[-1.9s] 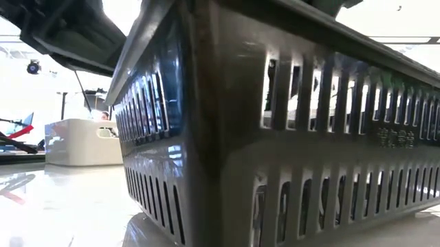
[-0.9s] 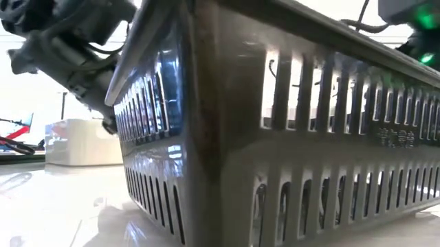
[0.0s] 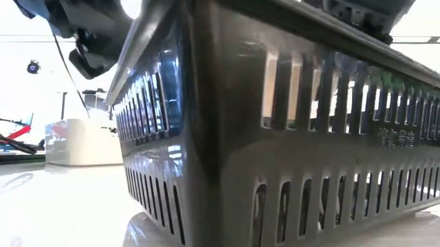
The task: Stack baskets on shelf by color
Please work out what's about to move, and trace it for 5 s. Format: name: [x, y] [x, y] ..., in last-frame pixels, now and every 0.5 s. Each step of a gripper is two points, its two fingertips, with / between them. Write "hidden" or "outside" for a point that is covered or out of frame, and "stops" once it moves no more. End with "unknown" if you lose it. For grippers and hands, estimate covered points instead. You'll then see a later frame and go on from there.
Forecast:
black slotted basket: [275, 122] [272, 125] [272, 125] [272, 125] [272, 125] [272, 125] [272, 125] [272, 125] [272, 125] [283, 124] [309, 123]
white bin with scooped side: [275, 99] [220, 93] [196, 118] [189, 120] [173, 119] [136, 113] [102, 117] [85, 134] stops
robot's left gripper: [157, 60]/[157, 45] [123, 74]/[122, 61] [105, 102]/[107, 95] [82, 105]/[82, 97] [76, 92]/[73, 82] [50, 3]/outside outside outside outside outside [195, 137]/[145, 160]
robot's right gripper: [304, 122]/[304, 122] [257, 118]/[257, 118] [236, 145]/[236, 145] [276, 129]/[278, 130] [246, 130]/[255, 131] [215, 106]/[216, 106] [158, 125]/[158, 125] [141, 99]/[150, 100] [307, 27]/[295, 37] outside outside

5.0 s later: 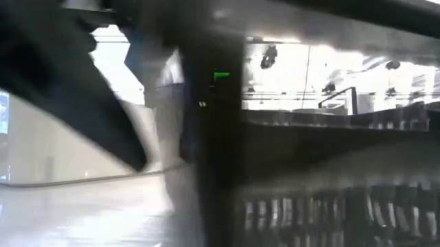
black slotted basket: [309, 123] [333, 107] [289, 54] [263, 94] [267, 112] [265, 119] [265, 130] stops
robot's left gripper: [195, 137]/[145, 160] [311, 99]/[311, 99] [288, 43]/[288, 43] [263, 85]/[263, 85] [265, 105]/[265, 105] [260, 110]/[260, 110] [259, 106]/[261, 108] [247, 48]/[248, 49] outside outside [62, 72]/[47, 54]

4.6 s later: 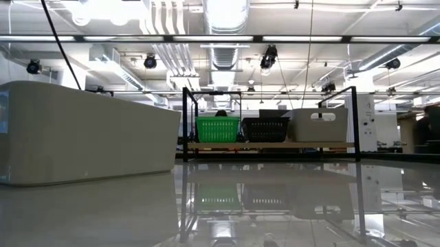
white bin with scooped side: [85, 134] [92, 134] [99, 135] [137, 135] [173, 135] [175, 136] [175, 136] [201, 138] [242, 140] [254, 139] [258, 138]
robot's left gripper: outside [123, 25]/outside [83, 49]/[73, 44] [36, 132]/[25, 131] [222, 35]/[223, 24] [180, 70]/[177, 71] [186, 122]/[177, 125] [181, 127]/[181, 127] [190, 122]/[191, 122] [168, 110]/[171, 104] [169, 136]/[169, 134]
robot's right gripper: outside outside outside outside outside outside outside outside outside outside [384, 160]/[381, 157]

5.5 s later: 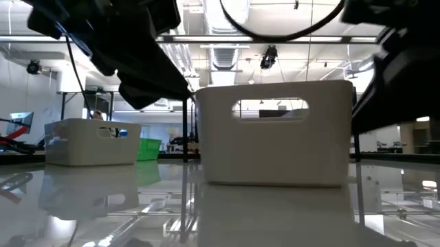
white bin with scooped side: [274, 134] [277, 134] [278, 134] [281, 134] [285, 131] [296, 111] [306, 91] [311, 85] [308, 100] [308, 103] [307, 105]
robot's left gripper: [186, 94]/[184, 87] [168, 84]/[166, 79] [172, 126]/[172, 124] [188, 175]/[189, 175] [190, 172]/[191, 171] [190, 171]/[191, 171] [218, 150]/[220, 149] [235, 129]/[238, 128] stops
robot's right gripper: [343, 166]/[344, 162] [369, 98]/[369, 98] [242, 45]/[243, 57] [231, 129]/[235, 130] [261, 190]/[261, 189] [322, 83]/[322, 83] [311, 78]/[311, 78] [322, 105]/[322, 105] [315, 115]/[315, 115] [309, 112]/[306, 112] [307, 108]/[307, 108]

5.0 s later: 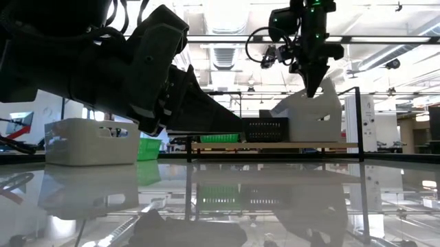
white bin with scooped side: [307, 105] [307, 106] [308, 116] stops
robot's left gripper: [236, 129]/[240, 128] [236, 129]/[240, 128] [238, 130]/[241, 129] [240, 131]/[244, 130] [243, 126]/[246, 124] [244, 122]/[248, 120] [245, 107]/[248, 105] outside outside [110, 76]/[116, 77] [145, 121]/[158, 123]
robot's right gripper: [307, 108]/[307, 108] [302, 103]/[302, 103] [305, 102]/[304, 102] [303, 121]/[303, 122] [315, 119]/[315, 119] [307, 101]/[307, 101] [307, 89]/[306, 90] [306, 154]/[305, 153] [422, 93]/[413, 93] outside outside

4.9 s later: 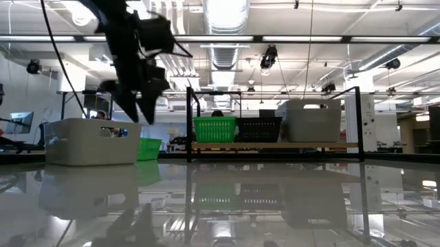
green slotted basket: [140, 149] [140, 149] [142, 147] [148, 88] [198, 49] [232, 73] [227, 96] [222, 100] [223, 104] [224, 106] [223, 110]
robot's left gripper: [137, 117]/[150, 119] [148, 133]/[160, 137] [145, 145]/[147, 147] [139, 98]/[139, 98] [199, 7]/[199, 7] [230, 79]/[230, 79] [220, 96]/[220, 96] [208, 100]/[208, 100] [211, 103]/[211, 103] [214, 105]/[214, 105] [215, 103]/[214, 105]

